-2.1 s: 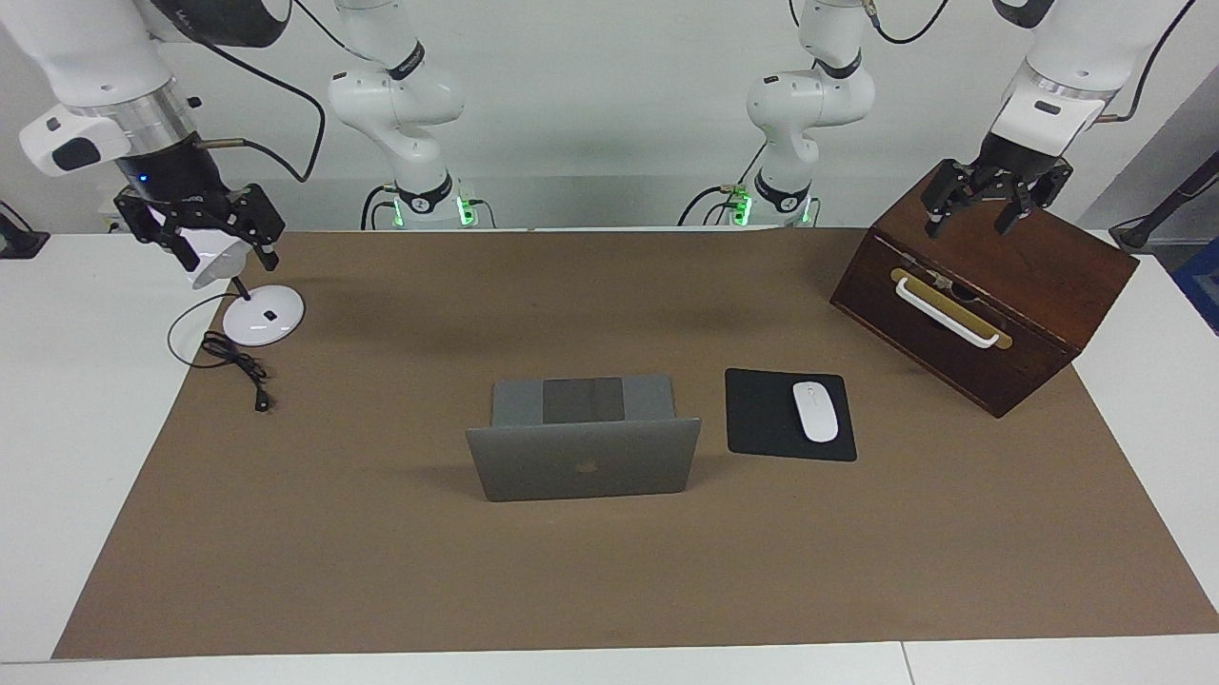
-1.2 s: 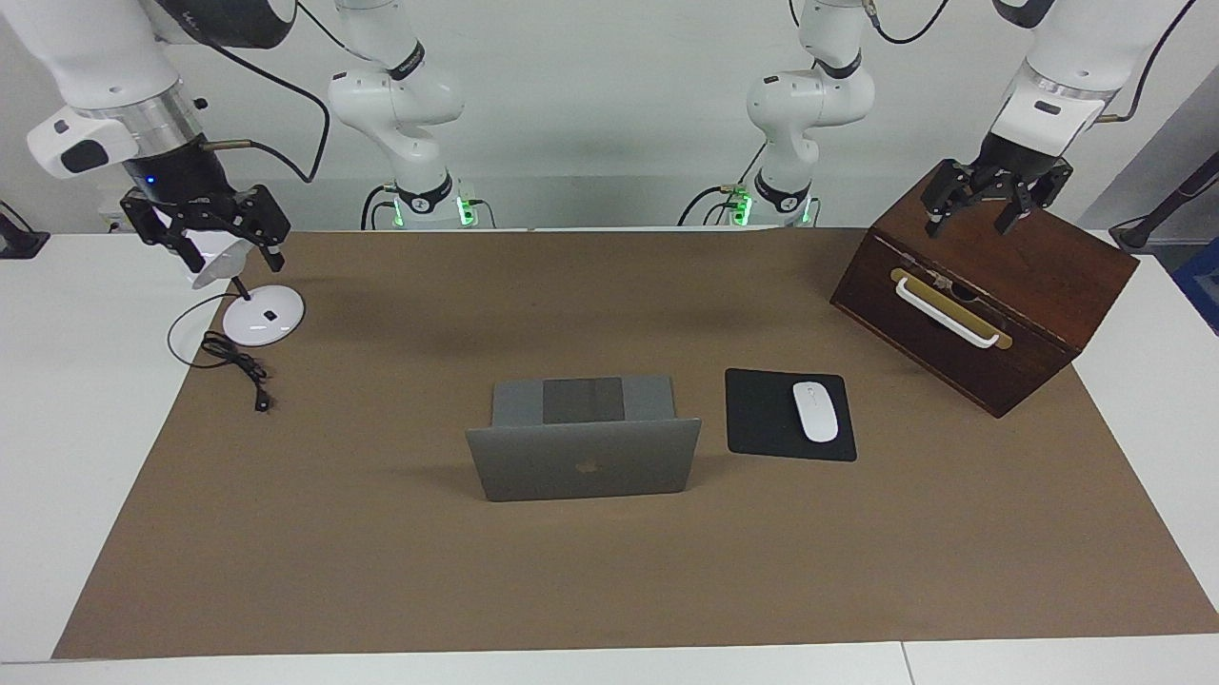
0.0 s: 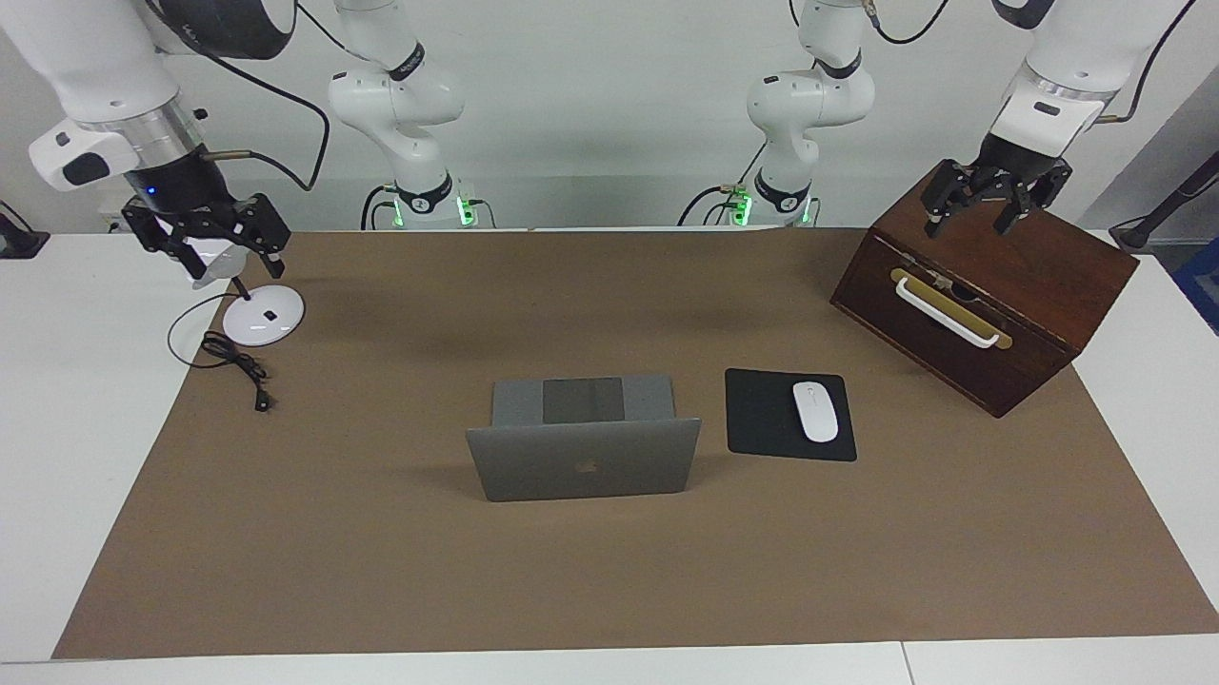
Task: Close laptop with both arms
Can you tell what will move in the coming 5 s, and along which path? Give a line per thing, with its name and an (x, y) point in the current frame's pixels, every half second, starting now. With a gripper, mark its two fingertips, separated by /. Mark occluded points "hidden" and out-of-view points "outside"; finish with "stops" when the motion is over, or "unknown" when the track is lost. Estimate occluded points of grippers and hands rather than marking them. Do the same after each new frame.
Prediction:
robot's left gripper: (937, 231)/(1000, 228) (941, 236)/(986, 233) (960, 239)/(961, 239) (948, 255)/(948, 255) (885, 294)/(886, 294) (810, 319)/(811, 319) (753, 334)/(753, 334) (715, 356)/(716, 356) (686, 369)/(686, 369) (673, 382)/(673, 382) (671, 392)/(671, 393)
robot's right gripper: (203, 274)/(275, 274) (203, 275)/(275, 275) (204, 275)/(276, 276) (203, 278)/(275, 280) (210, 286)/(280, 291) (343, 307)/(411, 313) (415, 394)/(492, 402) (480, 408)/(552, 420) (495, 418)/(551, 428) (521, 430)/(522, 430) (536, 441)/(537, 441)

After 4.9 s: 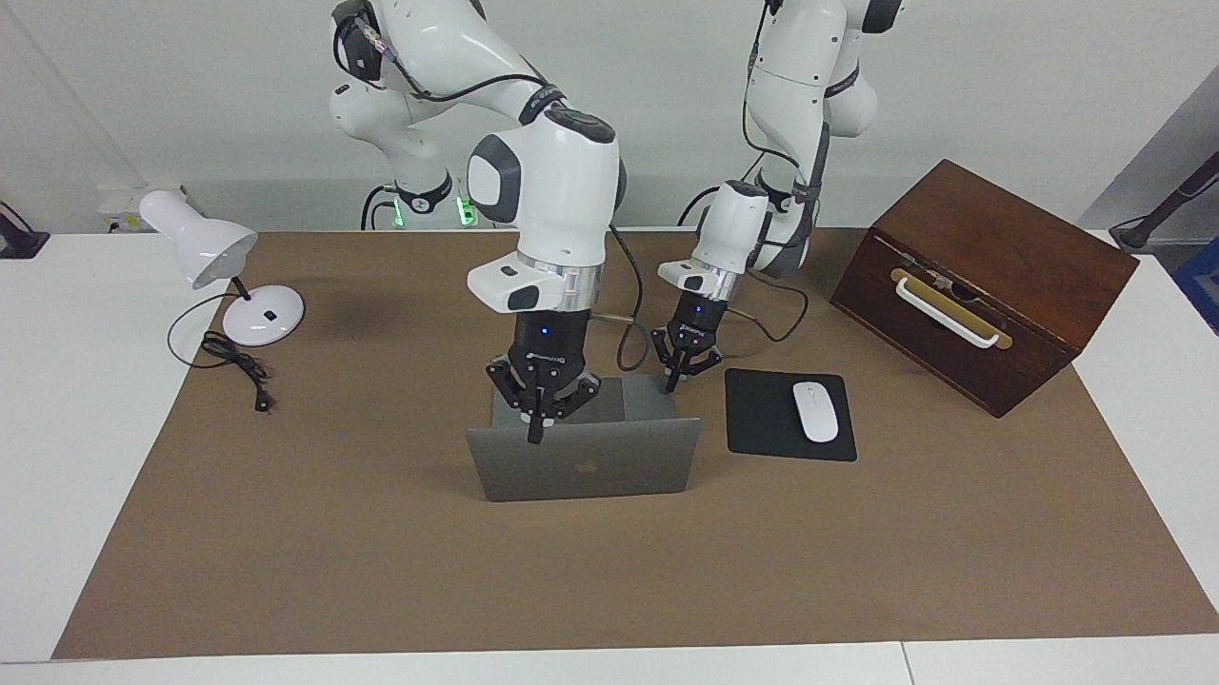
robot's right gripper: (534, 440)/(534, 440) (550, 444)/(550, 445) (557, 456)/(558, 456) (558, 469)/(559, 469) (560, 489)/(561, 490) (569, 491)/(569, 492) (570, 491)/(571, 491) (574, 472)/(575, 472) (585, 448)/(585, 449) stops

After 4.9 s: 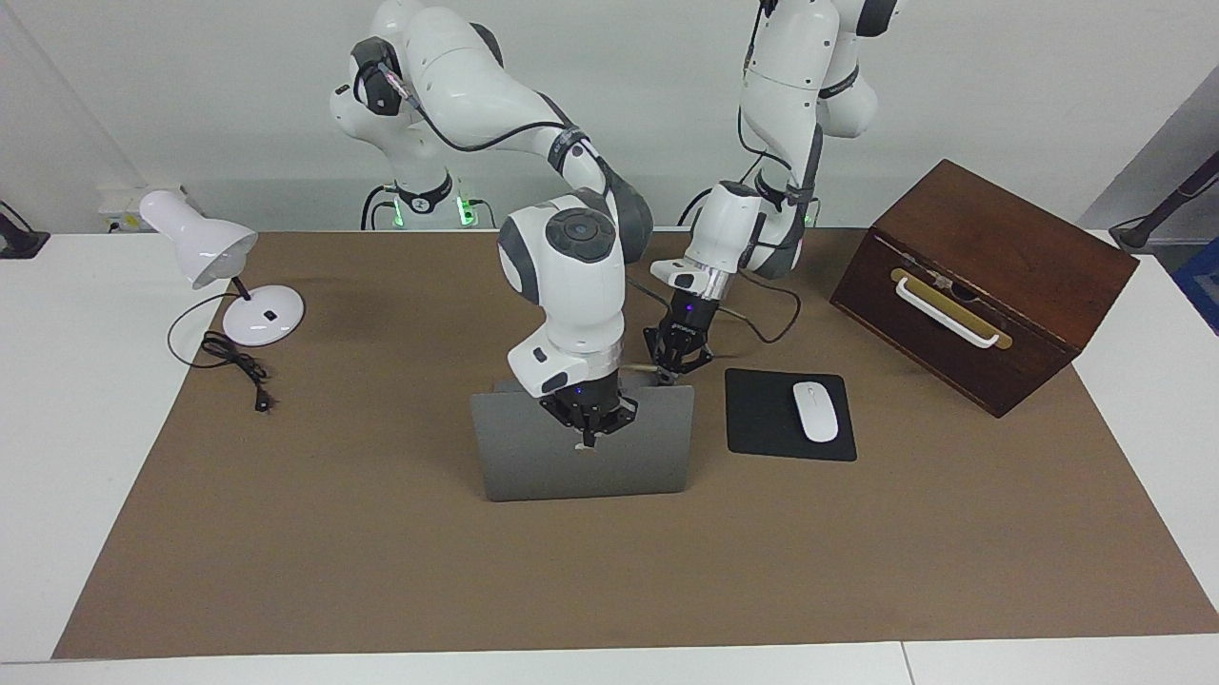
robot's right gripper: (589, 443)/(590, 443) (588, 451)/(589, 451) (591, 443)/(592, 443) (589, 442)/(589, 442) (586, 445)/(586, 445) (585, 445)/(585, 445) (585, 445)/(585, 445) (583, 430)/(584, 430) (562, 418)/(563, 418) (497, 394)/(498, 394) (466, 386)/(467, 386)

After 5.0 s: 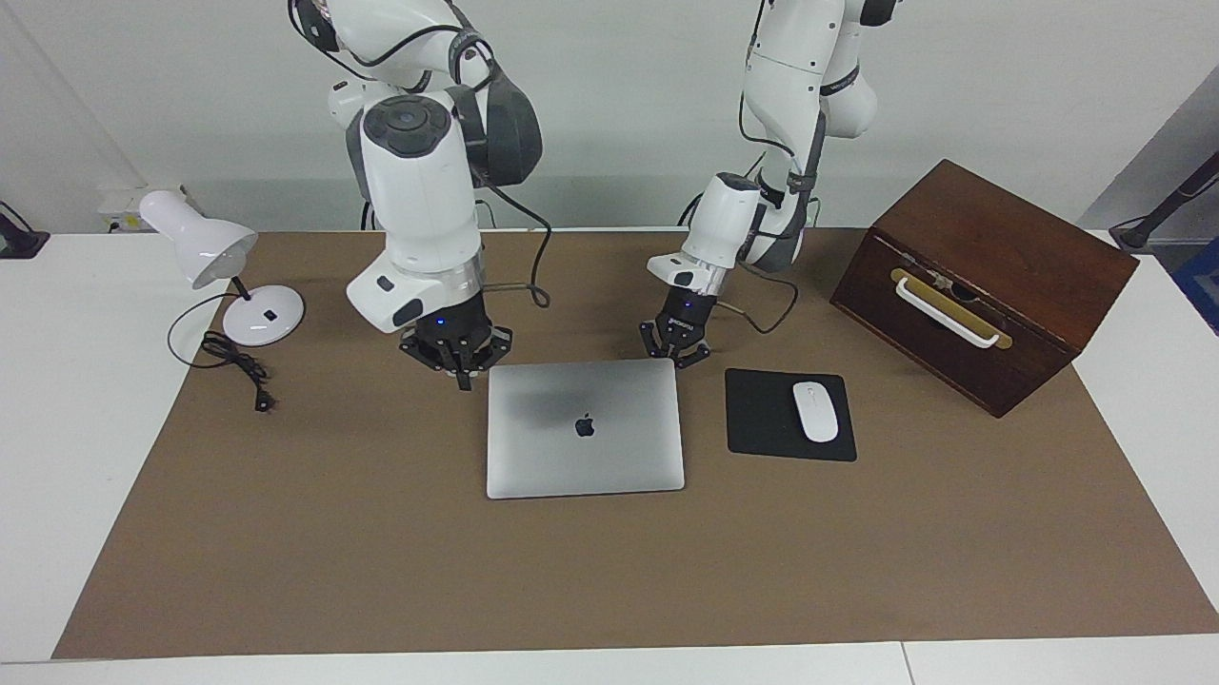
robot's left gripper: (659, 384)/(659, 384) (663, 377)/(664, 377) (669, 359)/(669, 359) (706, 343)/(706, 343) (764, 339)/(765, 339) (858, 315)/(859, 315) (924, 278)/(926, 278) (946, 252)/(1000, 250) (953, 240)/(1017, 235) (955, 239)/(1018, 233) (946, 243)/(1009, 238)
robot's right gripper: (465, 385)/(466, 385) (344, 333)/(344, 333) (249, 284)/(295, 281) (169, 253)/(252, 250) (204, 267)/(282, 265) (204, 268)/(280, 268) (201, 274)/(277, 274) (194, 274)/(269, 273) (201, 276)/(277, 274) (204, 282)/(280, 280) (205, 287)/(280, 284)

